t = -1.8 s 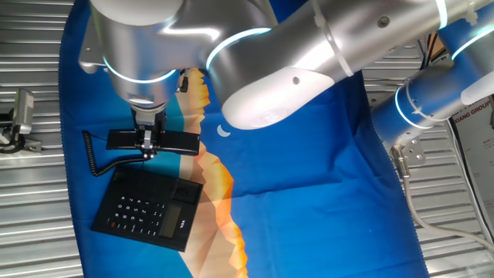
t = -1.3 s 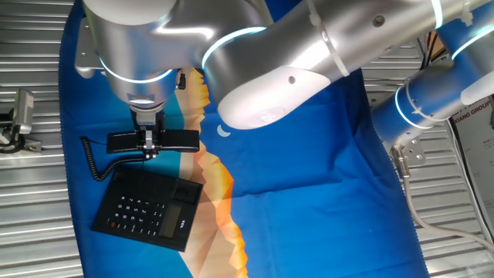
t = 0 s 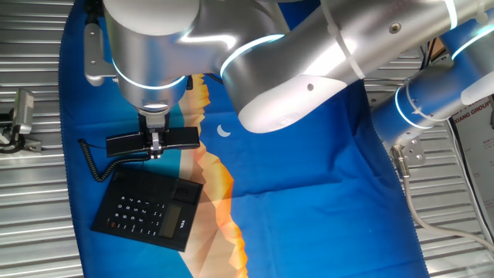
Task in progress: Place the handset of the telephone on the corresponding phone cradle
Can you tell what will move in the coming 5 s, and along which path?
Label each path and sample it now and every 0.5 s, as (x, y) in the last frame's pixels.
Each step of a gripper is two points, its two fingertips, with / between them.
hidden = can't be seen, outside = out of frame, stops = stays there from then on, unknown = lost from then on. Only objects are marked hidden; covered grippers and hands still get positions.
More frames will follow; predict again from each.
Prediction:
black telephone handset: (153, 141) (152, 141) (152, 141) (149, 142) (149, 143) (149, 145) (146, 150) (145, 156) (143, 161) (143, 165) (142, 169)
gripper: (155, 148)/(153, 130) (154, 148)/(152, 131) (153, 148)/(153, 130) (149, 148)/(152, 131) (149, 148)/(153, 132) (147, 151)/(152, 134) (145, 156)/(149, 139) (144, 161)/(148, 144) (142, 167)/(146, 149) (141, 172)/(146, 154) (140, 178)/(145, 160)

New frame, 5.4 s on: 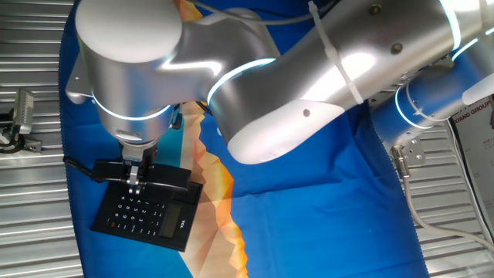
black telephone handset: (142, 174) (145, 175) (149, 175) stops
gripper: (140, 181)/(145, 163) (142, 181)/(146, 163) (147, 181)/(152, 163) (148, 182)/(152, 164) stops

